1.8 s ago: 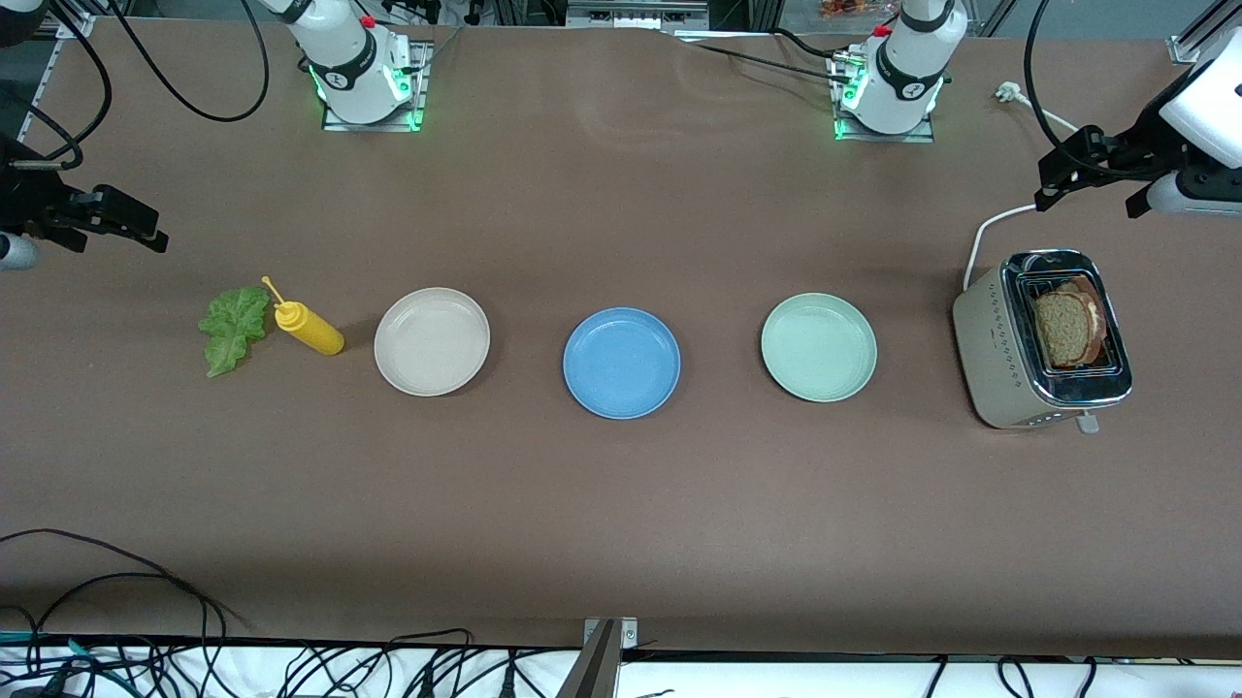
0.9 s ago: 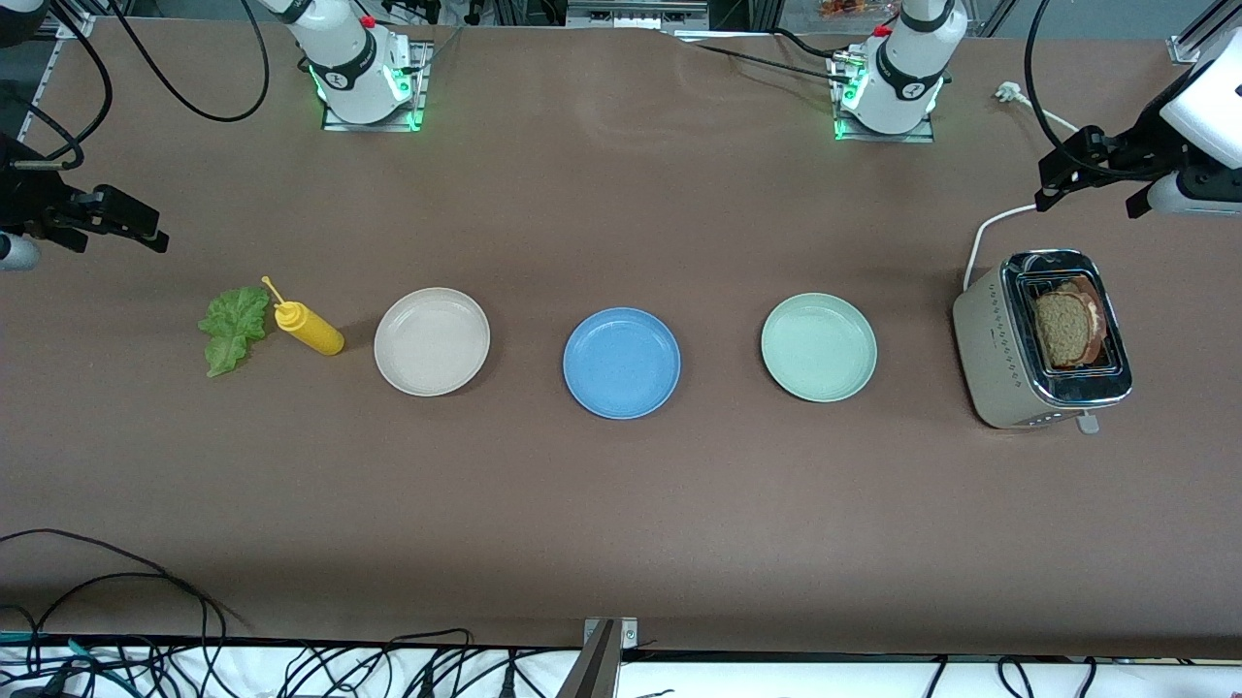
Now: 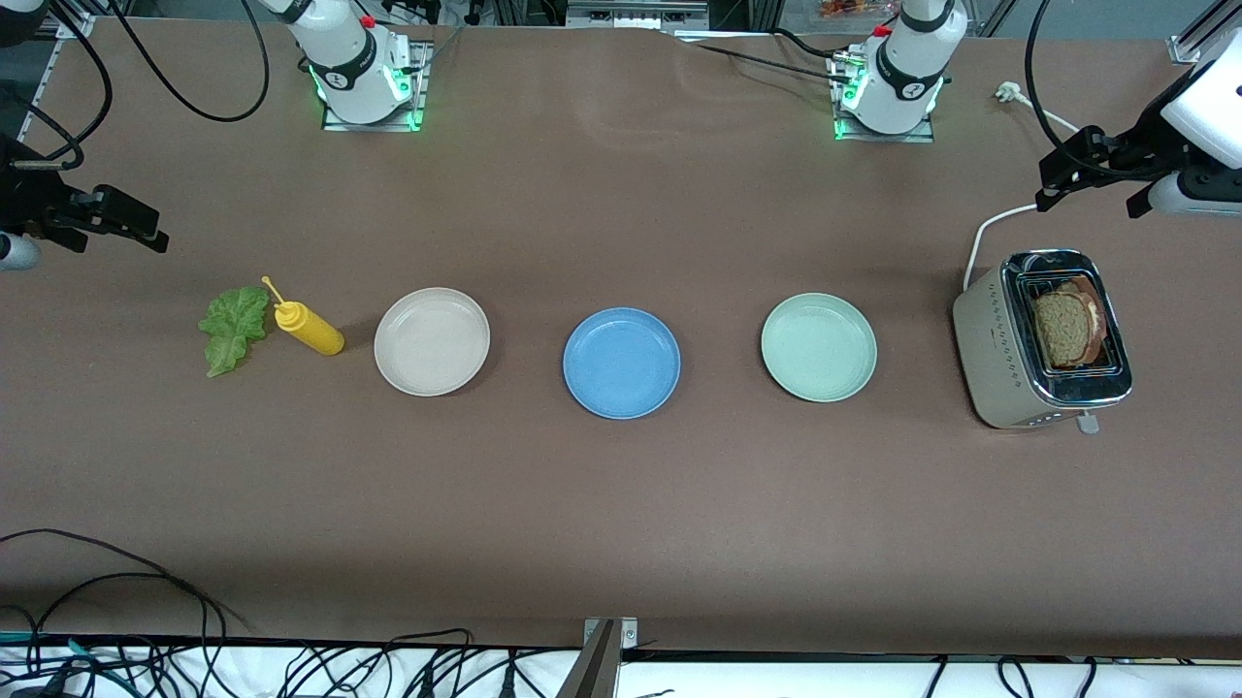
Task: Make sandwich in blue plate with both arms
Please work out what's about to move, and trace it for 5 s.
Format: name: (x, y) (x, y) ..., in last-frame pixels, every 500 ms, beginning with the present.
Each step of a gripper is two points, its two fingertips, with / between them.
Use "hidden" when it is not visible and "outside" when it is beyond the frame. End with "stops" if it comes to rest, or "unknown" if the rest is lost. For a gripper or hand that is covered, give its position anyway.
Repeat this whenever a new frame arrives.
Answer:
robot's left gripper: (1041, 203)/(1126, 209) (1041, 204)/(1126, 209) (1039, 203)/(1124, 209) (1044, 209)/(1129, 214) (1065, 234)/(1147, 235) (1072, 230)/(1154, 230) (1069, 222)/(1153, 223) (1080, 216)/(1167, 218) (1090, 224)/(1175, 221) (1068, 275)/(1142, 269) (1050, 305)/(1118, 300)

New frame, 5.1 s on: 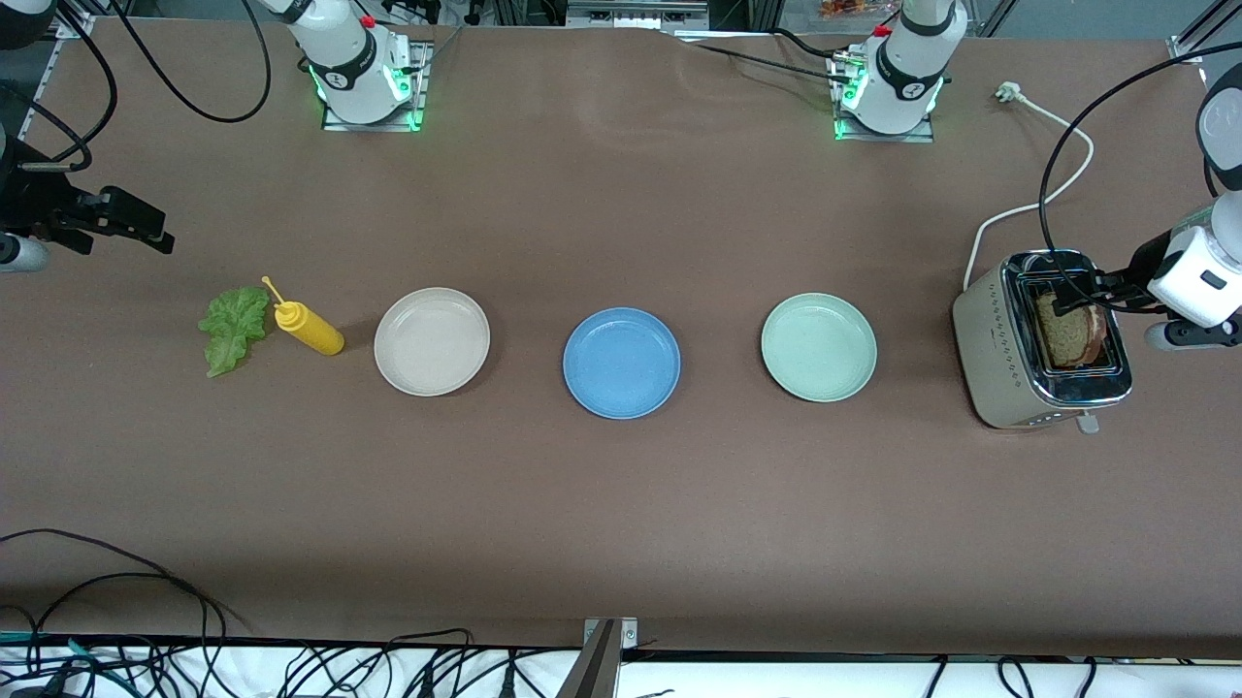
slice of bread: (1060, 328) (1060, 328) (1060, 328) (1060, 328) (1060, 328) (1061, 322) (1062, 312) (1063, 299) (917, 312) (778, 337) (683, 330)
robot's left gripper: (1057, 308)/(1125, 304) (1061, 330)/(1125, 326) (1056, 332)/(1119, 327) (1046, 330)/(1104, 326) (1062, 327)/(1080, 328) (1068, 325)/(1077, 325) (1108, 297)/(1115, 298) (1089, 284)/(1097, 285) (933, 300)/(939, 301) (791, 331)/(796, 332) (694, 326)/(699, 326)

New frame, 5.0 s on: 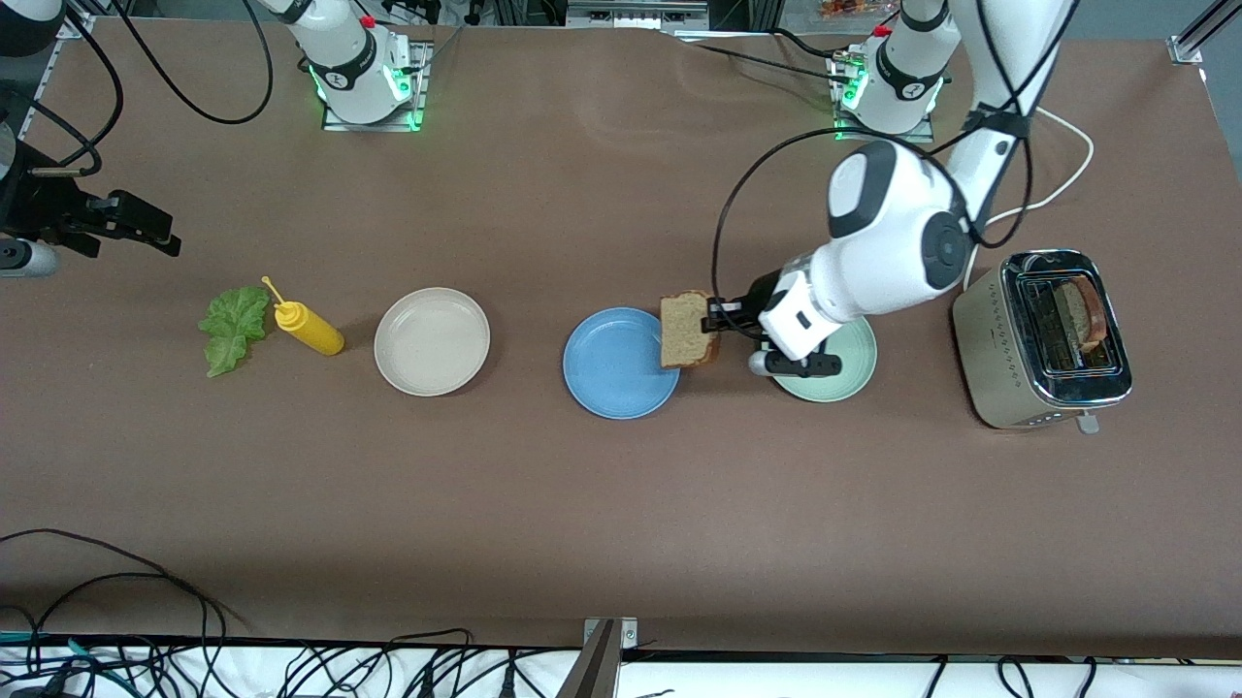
slice of bread: (689, 330) (623, 336) (604, 347) (603, 354) (608, 364) (614, 370) (629, 372) stops
robot's left gripper: (701, 326)/(705, 326) (628, 329)/(633, 329) (613, 339)/(618, 339) (610, 347)/(615, 346) (617, 361)/(622, 360) (612, 364)/(635, 363) (622, 378)/(668, 374) (650, 396)/(694, 389) (733, 418)/(776, 404) (880, 394)/(934, 384) (975, 364)/(1038, 360)
robot's right gripper: (96, 250)/(171, 249) (96, 250)/(171, 249) (96, 250)/(171, 249) (97, 250)/(172, 249) (99, 251)/(174, 250) (100, 252)/(175, 251) (100, 252)/(175, 251) (101, 252)/(175, 251) (108, 254)/(183, 253) (123, 262)/(196, 259) (136, 277)/(208, 262)

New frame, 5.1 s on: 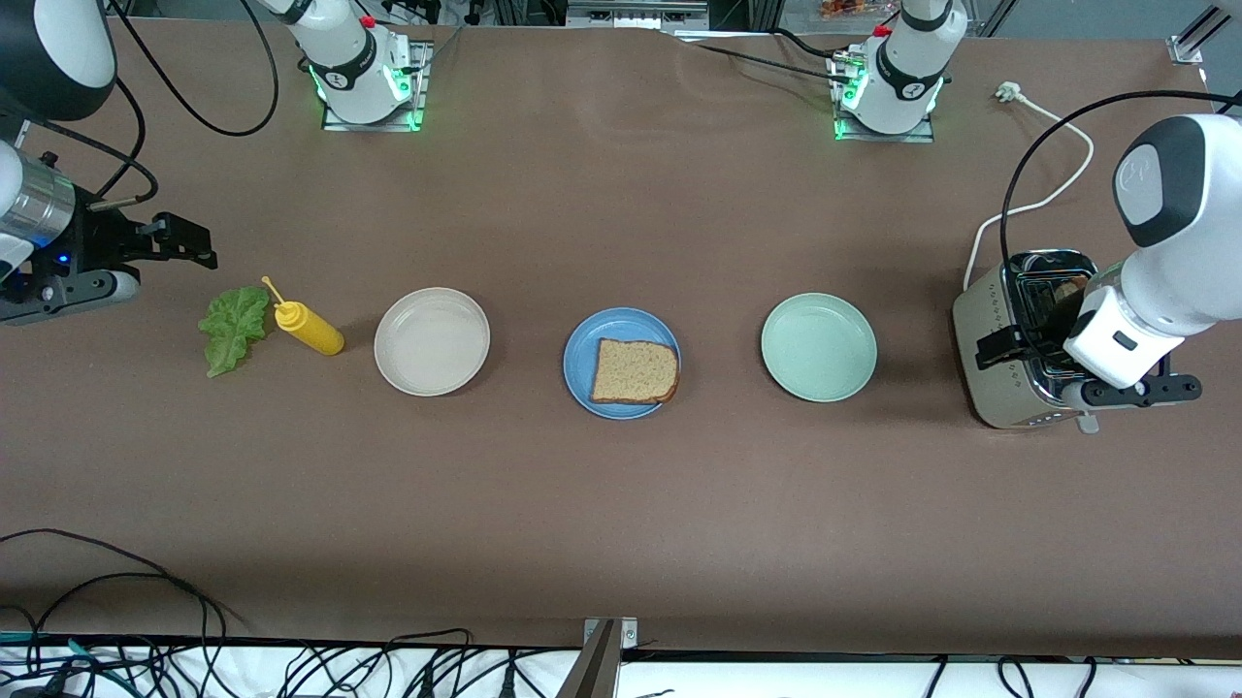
green lettuce leaf: (233, 328) (233, 328) (233, 328) (233, 328) (223, 327) (202, 326) (177, 312) (262, 305) (385, 314) (488, 331) (590, 348)
robot's left gripper: (980, 362)/(1044, 358) (998, 341)/(1070, 340) (989, 339)/(1060, 338) (1012, 340)/(1086, 339) (1037, 337)/(1115, 334) (1041, 337)/(1119, 334) (1041, 336)/(1119, 333) (1042, 336)/(1120, 333) (1044, 334)/(1122, 330) (1052, 334)/(1130, 329) (1087, 335)/(1164, 326)
robot's right gripper: (136, 278)/(208, 263) (119, 304)/(184, 295) (149, 338)/(197, 329) (186, 334)/(224, 326) (211, 327)/(217, 326) (183, 323)/(185, 323) (160, 304)/(162, 303) (246, 300)/(248, 299) (377, 311)/(379, 311) (532, 331)/(534, 332) (604, 341)/(608, 342)

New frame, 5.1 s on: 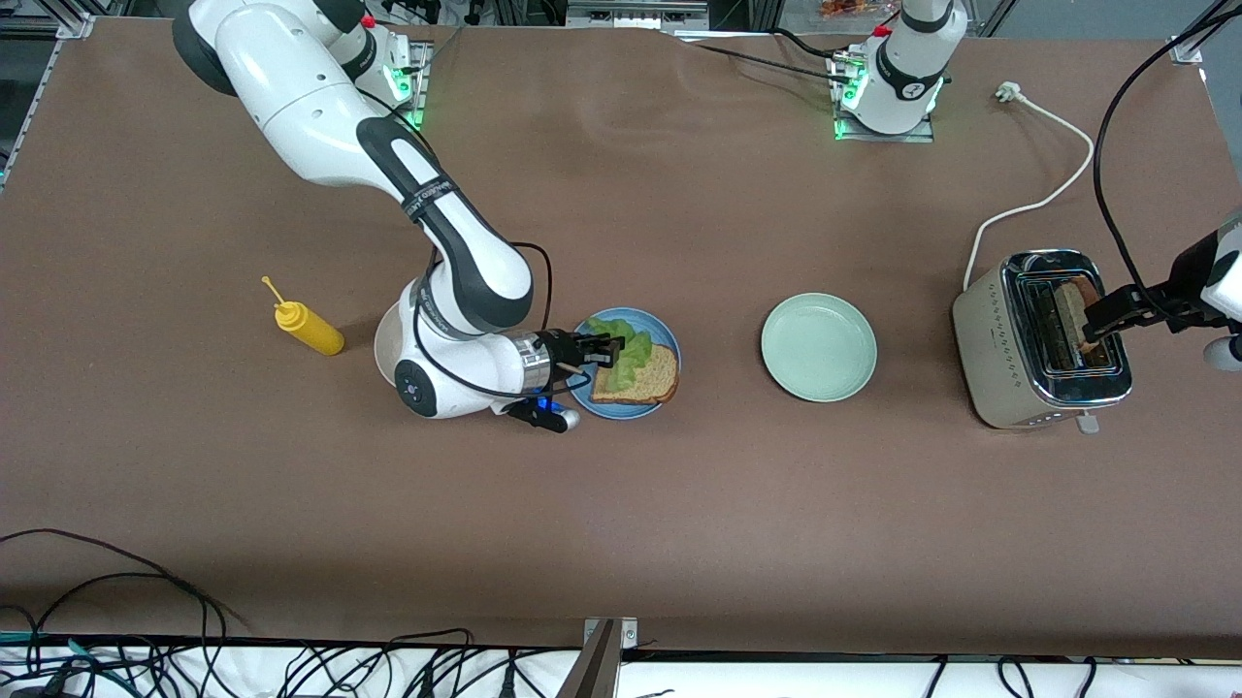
slice of bread: (1079, 316) (1079, 316) (1079, 316) (1079, 316) (1079, 316) (1079, 316) (1080, 316) (1090, 315) (1087, 319) (1016, 325) (940, 342)
robot's left gripper: (1089, 335)/(1166, 325) (1097, 335)/(1173, 324) (1096, 324)/(1173, 314) (1085, 334)/(1160, 325) (1082, 325)/(1147, 316) (1056, 318)/(1112, 309) (1069, 309)/(1087, 308) (1098, 302)/(1107, 302) (1104, 295)/(1111, 295) (1042, 299)/(1049, 300) (897, 329)/(902, 330)
robot's right gripper: (607, 341)/(620, 344) (574, 368)/(618, 374) (504, 380)/(560, 374) (393, 382)/(451, 361) (264, 361)/(316, 325) (164, 351)/(199, 303) (198, 365)/(207, 312) (264, 374)/(260, 322) (302, 365)/(296, 315) (322, 358)/(317, 313) (331, 341)/(329, 327)

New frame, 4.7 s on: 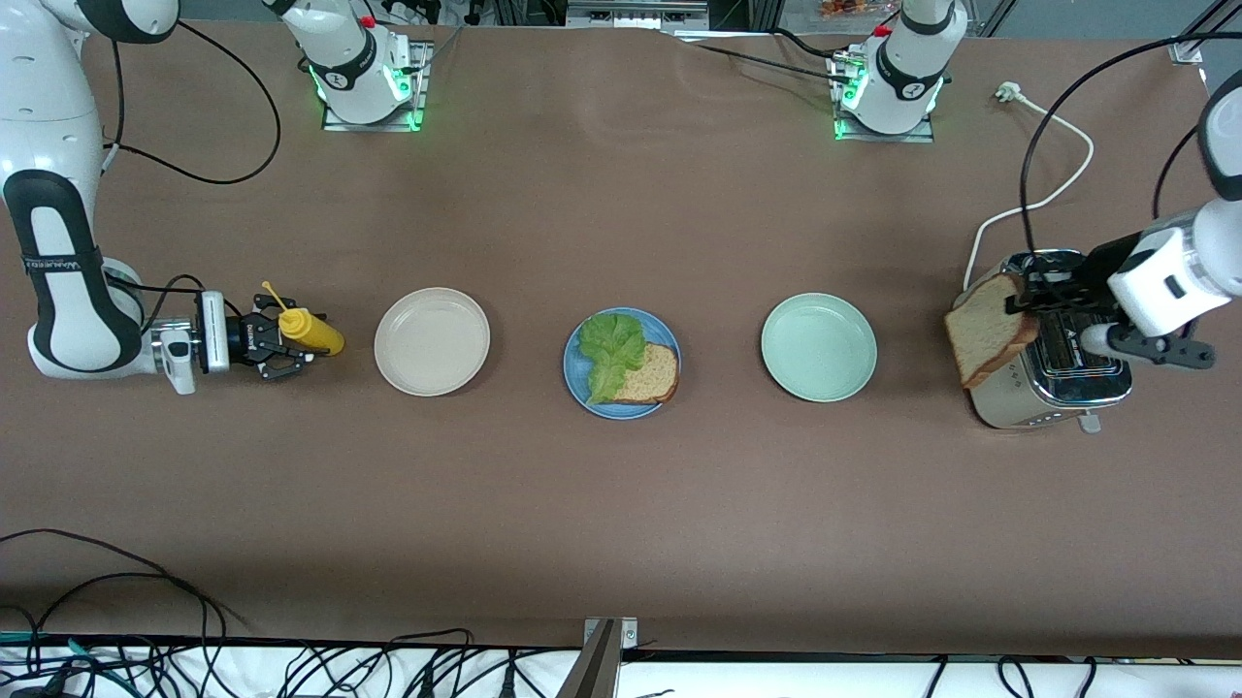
slice of bread: (992, 328) (914, 350) (836, 372) (782, 389) (882, 368) (982, 347) (1035, 335) stops
yellow mustard bottle: (307, 324) (320, 328) (334, 332) (352, 334) (400, 327) (448, 320) (485, 318) (509, 323) (534, 328) (528, 325) (503, 318)
robot's left gripper: (1005, 307)/(1012, 309) (841, 342)/(846, 344) (744, 355)/(749, 356) (805, 371)/(810, 372) (941, 337)/(947, 338) (1033, 319)/(1040, 320) (1050, 313)/(1057, 314) stops
robot's right gripper: (326, 350)/(323, 318) (335, 337)/(334, 329) (329, 337)/(329, 330) (358, 337)/(359, 332) (399, 341)/(401, 337) (455, 333)/(458, 328) (489, 340)/(491, 336) (512, 339)/(512, 334) (526, 338)/(525, 335) stops

